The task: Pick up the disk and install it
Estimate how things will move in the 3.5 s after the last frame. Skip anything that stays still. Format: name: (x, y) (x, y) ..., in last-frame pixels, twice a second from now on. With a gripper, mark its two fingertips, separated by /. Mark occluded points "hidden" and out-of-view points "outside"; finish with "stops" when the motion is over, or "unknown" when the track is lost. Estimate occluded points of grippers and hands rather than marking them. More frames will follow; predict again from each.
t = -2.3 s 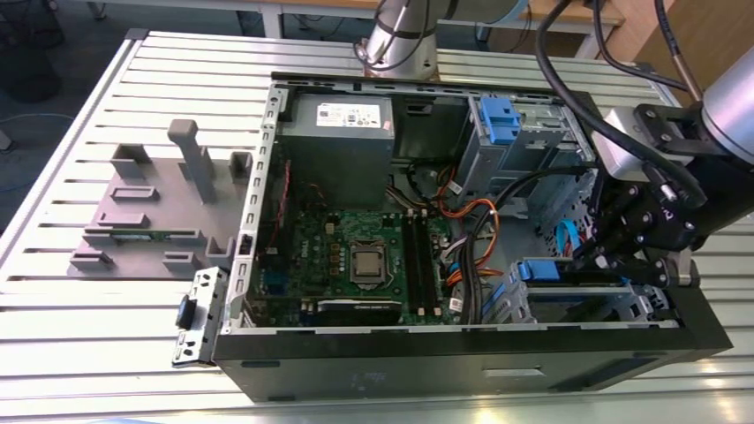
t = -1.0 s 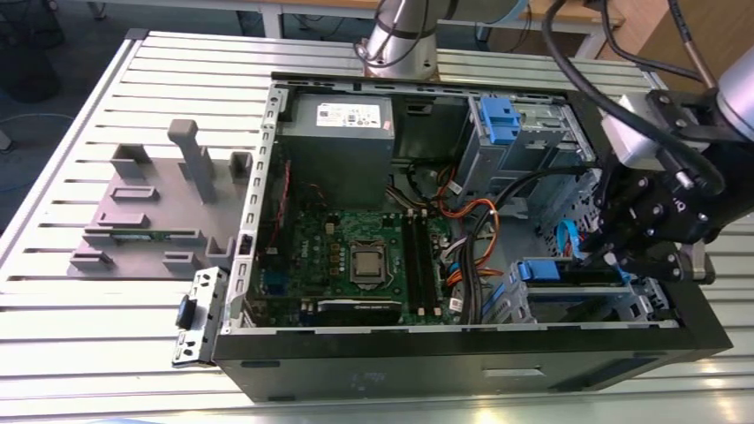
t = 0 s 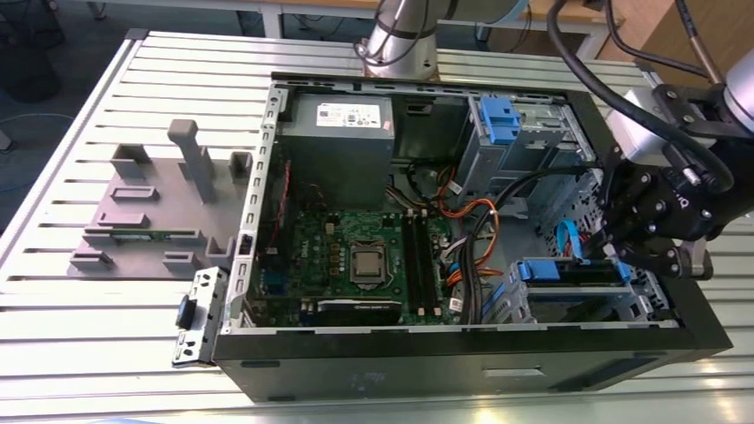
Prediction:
gripper: (593, 253)/(593, 254) (590, 256)/(590, 257) (586, 260)/(586, 261) (586, 261)/(586, 261) (591, 258)/(591, 258) (601, 250)/(602, 251) (610, 245)/(610, 245) (617, 239)/(617, 240)

